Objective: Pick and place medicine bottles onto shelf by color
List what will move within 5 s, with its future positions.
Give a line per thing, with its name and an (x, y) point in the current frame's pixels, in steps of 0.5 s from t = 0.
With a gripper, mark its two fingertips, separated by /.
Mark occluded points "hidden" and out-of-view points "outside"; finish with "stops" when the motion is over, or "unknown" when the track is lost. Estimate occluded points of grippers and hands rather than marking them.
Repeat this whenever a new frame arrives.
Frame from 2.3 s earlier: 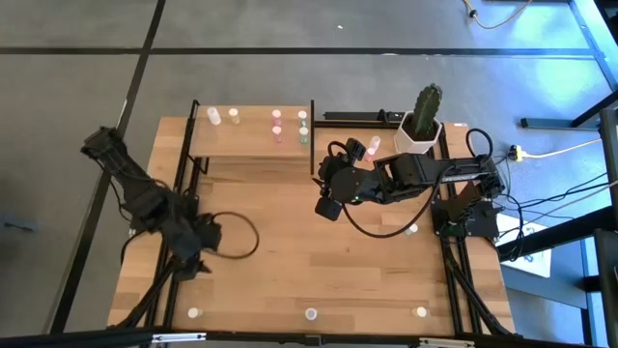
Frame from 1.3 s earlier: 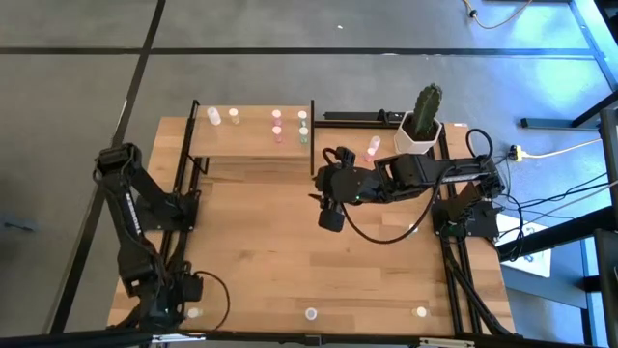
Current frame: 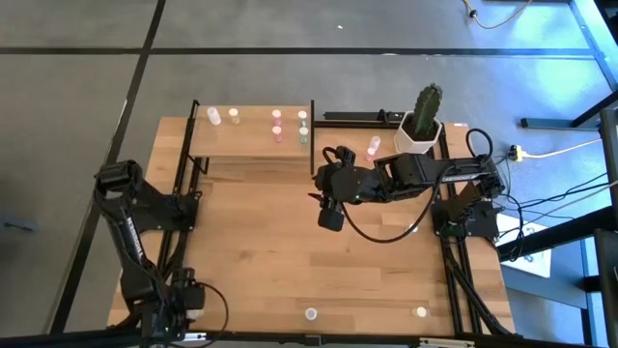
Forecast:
yellow medicine bottle with white cap: (195, 312) (195, 312) (195, 312) (195, 312) (198, 311) (208, 300) (218, 271) (224, 215) (228, 169) (233, 147) hidden
robot's left gripper: (197, 298)/(194, 320) (196, 302)/(195, 324) (196, 302)/(195, 323) (196, 304)/(195, 320) (196, 306)/(196, 317) (205, 305)/(205, 311) (219, 274)/(220, 279) (220, 211)/(223, 216) (226, 163)/(230, 167) (231, 142)/(235, 147) (231, 136)/(235, 141)
robot's right gripper: (309, 194)/(313, 179) (309, 194)/(313, 179) (309, 194)/(313, 179) (309, 194)/(313, 179) (309, 194)/(313, 179) (309, 194)/(313, 179) (310, 180)/(315, 166) stops

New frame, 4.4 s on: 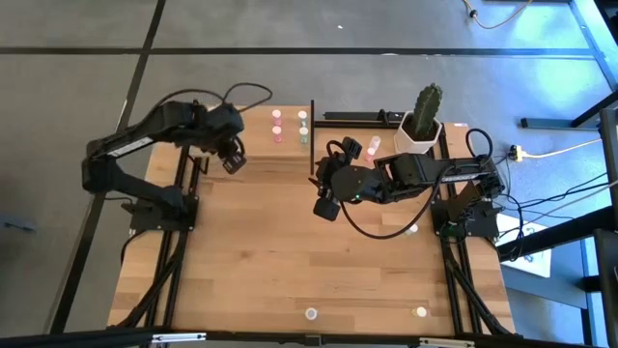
yellow medicine bottle with white cap: (233, 147) hidden hidden hidden hidden hidden hidden hidden hidden (234, 132) (234, 132)
robot's left gripper: (230, 145)/(234, 150) (233, 136)/(236, 140) (234, 134)/(238, 138) (236, 135)/(240, 139) (237, 131)/(241, 135) (232, 130)/(236, 133) (233, 132)/(238, 135) (232, 130)/(238, 134) (229, 128)/(238, 134) (228, 127)/(239, 135) (225, 119)/(237, 127)

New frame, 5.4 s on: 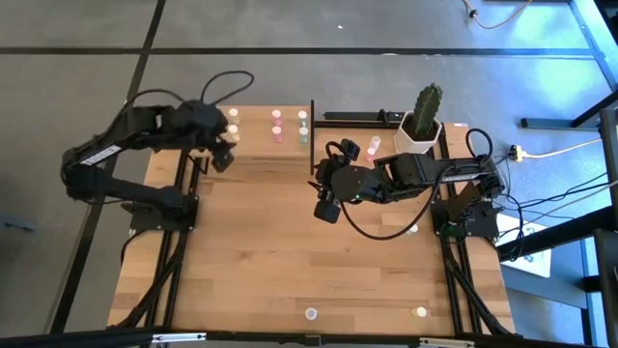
robot's left gripper: (227, 131)/(235, 144) (245, 169)/(246, 186) (258, 220)/(254, 237) (277, 261)/(273, 278) (287, 279)/(284, 296) (289, 276)/(286, 293) (292, 270)/(290, 287) (293, 275)/(290, 295) (303, 288)/(295, 312) (309, 295)/(300, 319) (314, 294)/(305, 317)
robot's right gripper: (309, 182)/(315, 167) (309, 182)/(315, 167) (308, 193)/(311, 178) (323, 240)/(318, 225) (334, 256)/(327, 241) stops

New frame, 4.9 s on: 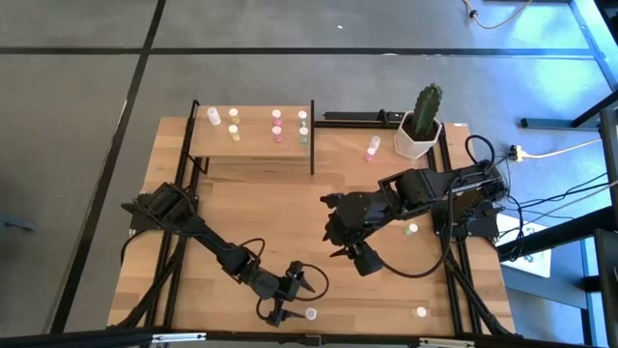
white medicine bottle: (311, 314) (311, 314) (311, 314) (311, 314) (311, 314) (311, 314) (311, 314) (311, 313) (312, 308) (309, 291) (297, 259)
robot's left gripper: (314, 294)/(304, 317) (316, 297)/(306, 320) (315, 298)/(304, 321) (316, 298)/(306, 320) (320, 303)/(308, 325) (320, 301)/(310, 323) (318, 301)/(310, 323) (318, 303)/(311, 320) (317, 305)/(313, 315) (315, 290)/(313, 299) (298, 256)/(300, 264)

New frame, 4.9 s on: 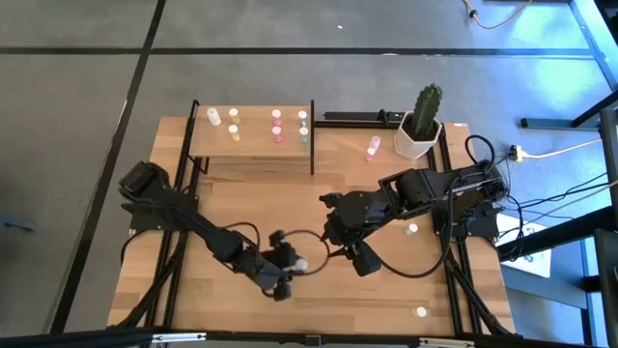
white medicine bottle: (300, 266) (285, 234) (261, 199) (231, 158) (213, 139) (207, 138) (204, 139) (205, 139) (208, 135) stops
robot's left gripper: (303, 263)/(304, 272) (289, 231)/(292, 239) (261, 194)/(266, 200) (229, 150)/(235, 155) (210, 131)/(218, 133) (202, 138)/(210, 138) (200, 136)/(208, 136) (201, 136)/(209, 136) (202, 132)/(210, 132) (207, 132)/(215, 132) (208, 130)/(216, 131)
robot's right gripper: (328, 257)/(321, 242) (328, 257)/(321, 242) (328, 257)/(321, 242) (303, 224)/(302, 207) (296, 179)/(300, 164) (296, 165)/(301, 150) stops

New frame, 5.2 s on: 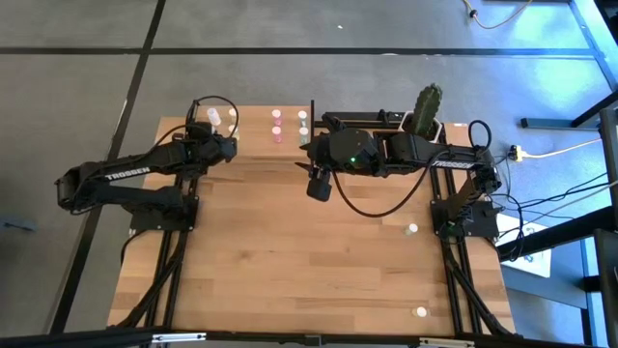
robot's left gripper: (208, 130)/(216, 131) (208, 131)/(217, 132) (208, 131)/(216, 131) (207, 133)/(215, 133) (207, 132)/(215, 132) (205, 132)/(217, 131) (202, 132)/(218, 130) (197, 123)/(214, 124) (208, 132)/(220, 138) (207, 139)/(212, 141) (213, 142)/(213, 142)

